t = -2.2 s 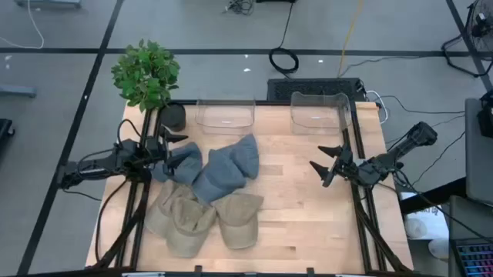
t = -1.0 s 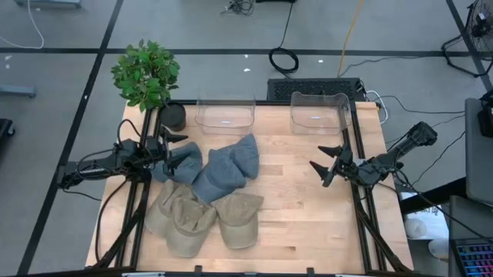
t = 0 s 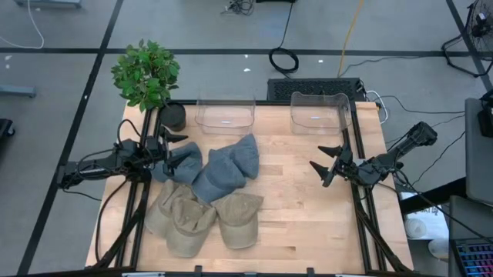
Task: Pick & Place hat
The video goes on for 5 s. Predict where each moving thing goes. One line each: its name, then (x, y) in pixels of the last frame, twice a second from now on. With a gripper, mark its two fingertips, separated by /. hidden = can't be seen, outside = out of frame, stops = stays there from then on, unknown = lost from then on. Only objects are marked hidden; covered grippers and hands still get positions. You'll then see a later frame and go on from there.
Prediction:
robot's right gripper: (310, 162)/(318, 149) (310, 162)/(318, 149) (310, 162)/(318, 149) (310, 162)/(318, 149) (310, 162)/(318, 149) (310, 162)/(318, 149) (309, 191)/(308, 172) (321, 193)/(313, 174) (325, 192)/(315, 174) (318, 180)/(314, 161) (317, 181)/(315, 161)

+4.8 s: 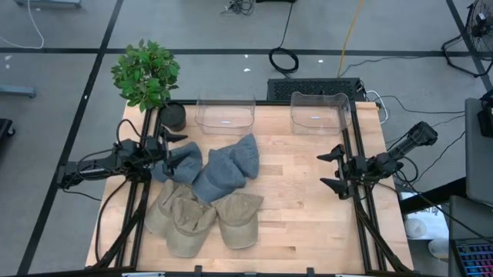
blue denim cap: (179, 164) (179, 164) (179, 164) (179, 164) (178, 164) (178, 164) (180, 164) (184, 163) (200, 165) (208, 159) (226, 157)
robot's left gripper: (188, 137)/(190, 153) (188, 135)/(190, 150) (188, 132)/(193, 145) (173, 148)/(180, 161) (184, 152)/(189, 166) (186, 157)/(190, 171) (188, 161)/(190, 167) (191, 158)/(191, 159) (202, 148)/(202, 148) (213, 146)/(213, 146) (234, 152)/(234, 153)

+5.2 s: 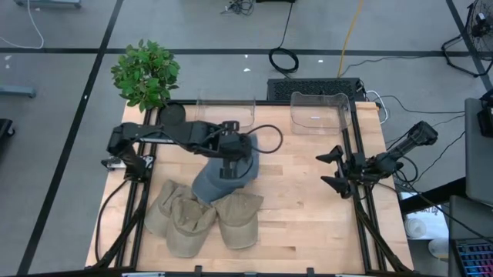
blue denim cap: (236, 158) (241, 151) (243, 149) (248, 150) (253, 150) (254, 149) (255, 149) (255, 148) (258, 147) (268, 145) (295, 120)
robot's left gripper: (242, 150)/(242, 151) (247, 143)/(247, 144) (250, 139)/(250, 139) (258, 141)/(258, 141) (260, 139)/(260, 139) (261, 138)/(261, 139) (262, 138)/(262, 139) (262, 140)/(262, 141) (263, 133)/(263, 151) (252, 133)/(250, 158) (253, 128)/(251, 152)
robot's right gripper: (317, 179)/(314, 160) (315, 151)/(325, 139) (314, 152)/(324, 137) (295, 147)/(307, 128) (275, 154)/(276, 140) (268, 147)/(265, 138) (264, 142)/(263, 134) (263, 142)/(263, 141) (263, 142)/(263, 142) (269, 146)/(269, 146) (302, 102)/(302, 102)

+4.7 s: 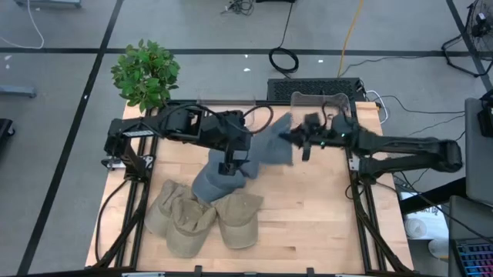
blue denim cap: (272, 144) (310, 104) (308, 105) (312, 106) (308, 106) (310, 109) (314, 112) (317, 115) stops
robot's left gripper: (253, 134)/(250, 159) (252, 126)/(252, 149) (246, 127)/(247, 150) stops
robot's right gripper: (282, 130)/(282, 130) (310, 87)/(310, 87) (306, 86)/(306, 86) (310, 92)/(310, 92) (311, 91)/(311, 91) (306, 99)/(306, 99) (324, 99)/(324, 99) (327, 99)/(329, 98) (323, 95)/(333, 90) (318, 105)/(325, 100) (320, 114)/(321, 114)

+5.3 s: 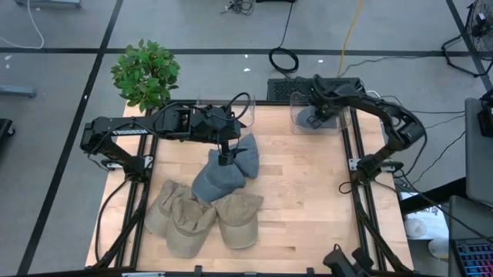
robot's left gripper: (247, 126)/(248, 148) (247, 126)/(248, 148) (247, 126)/(248, 148) (247, 126)/(248, 148) (247, 126)/(248, 148) (247, 126)/(248, 148) (246, 127)/(249, 148) (228, 134)/(233, 153) (217, 133)/(225, 151) (220, 139)/(226, 156) (207, 159)/(215, 173)
robot's right gripper: (322, 117)/(322, 117) (316, 114)/(316, 114) (319, 124)/(319, 124) (314, 109)/(314, 109) (317, 113)/(317, 113) (316, 102)/(316, 102) (288, 121)/(288, 121) (281, 140)/(281, 140) (294, 138)/(294, 138) (302, 154)/(299, 144) (304, 159)/(299, 143)

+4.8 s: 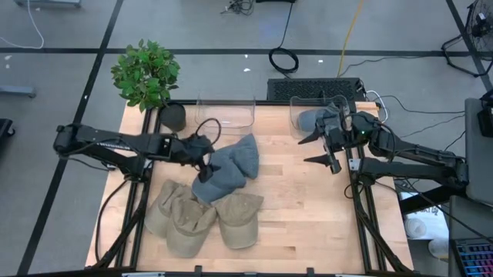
robot's left gripper: (214, 153)/(221, 169) (204, 162)/(213, 176) (208, 167)/(217, 181) (211, 170)/(220, 184) (210, 171)/(219, 185) (212, 174)/(218, 181) (215, 177)/(215, 178) (214, 177)/(215, 178) (215, 177)/(216, 179) (215, 176)/(215, 177) (217, 170)/(217, 171)

